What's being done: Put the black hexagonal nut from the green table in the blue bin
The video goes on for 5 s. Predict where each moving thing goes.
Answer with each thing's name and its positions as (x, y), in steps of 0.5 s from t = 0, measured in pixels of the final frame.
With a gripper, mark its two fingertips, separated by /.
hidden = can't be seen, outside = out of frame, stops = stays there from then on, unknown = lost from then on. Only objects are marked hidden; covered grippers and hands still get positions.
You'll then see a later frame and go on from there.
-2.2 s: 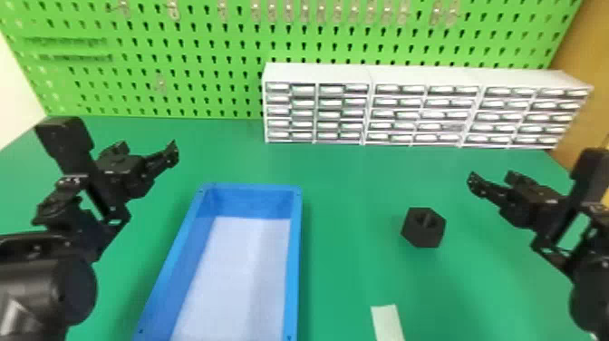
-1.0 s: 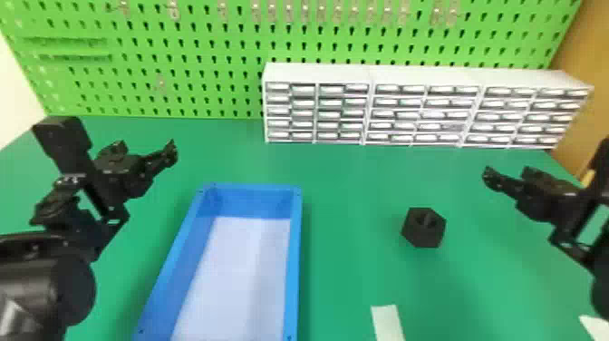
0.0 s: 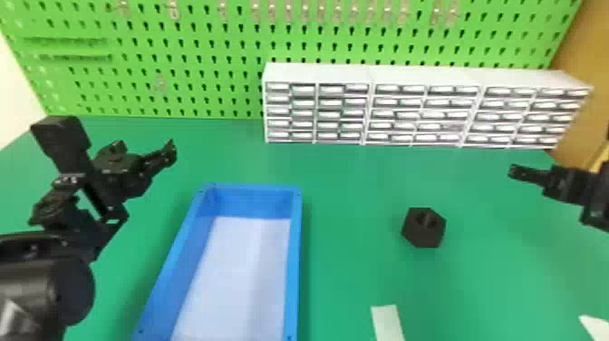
robot's right gripper: (510, 166)/(549, 173) (504, 175)/(544, 182) (474, 188)/(512, 193) (454, 192)/(489, 195) (440, 200)/(474, 201) (437, 202)/(470, 203) (441, 203)/(474, 205) (435, 203)/(467, 204) (427, 205)/(459, 205) (425, 208)/(456, 208) (427, 214)/(458, 214)

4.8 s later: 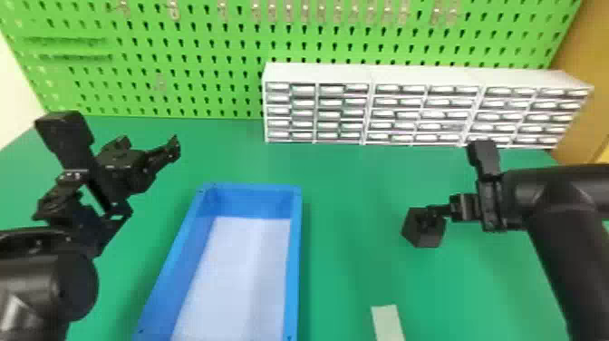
black hexagonal nut: (423, 228) (423, 228) (423, 228) (423, 229) (422, 231) (422, 233) (424, 232) (425, 231) (426, 230) (425, 209) (425, 189)
robot's right gripper: (427, 211)/(458, 211) (426, 214)/(458, 214) (426, 215)/(457, 215) (426, 220)/(458, 220) (426, 223)/(457, 223) (426, 227)/(457, 227) (427, 229)/(454, 228) (433, 230)/(445, 229) (432, 229)/(444, 228) (433, 221)/(444, 220) (434, 189)/(445, 187)

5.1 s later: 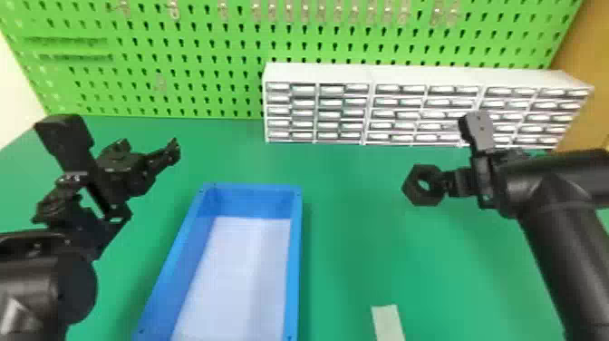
black hexagonal nut: (424, 185) (385, 170) (346, 155) (310, 163) (277, 184) (244, 206) (244, 216) (243, 224) (235, 219) (227, 213) (227, 213)
robot's right gripper: (432, 182)/(442, 180) (396, 143)/(406, 142) (354, 140)/(362, 139) (314, 150)/(323, 148) (269, 177)/(278, 175) (247, 197)/(256, 193) (244, 199)/(253, 194) (242, 202)/(262, 191) (243, 201)/(264, 189) (284, 176)/(305, 166) (341, 158)/(364, 149)

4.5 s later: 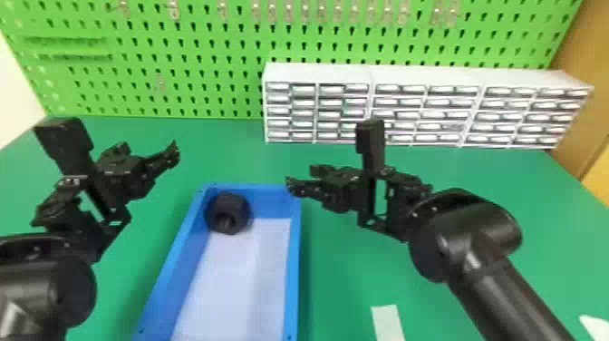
robot's left gripper: (134, 143)/(178, 141) (134, 143)/(177, 142) (132, 144)/(176, 142) (133, 144)/(177, 143) (130, 152)/(172, 148) (134, 165)/(174, 160) stops
robot's right gripper: (284, 176)/(305, 166) (341, 158)/(364, 149) (402, 154)/(429, 147) (456, 163)/(486, 162) (488, 177)/(516, 181) (492, 185)/(519, 190) (483, 194)/(509, 200) (479, 200)/(506, 206) (474, 200)/(497, 203) stops

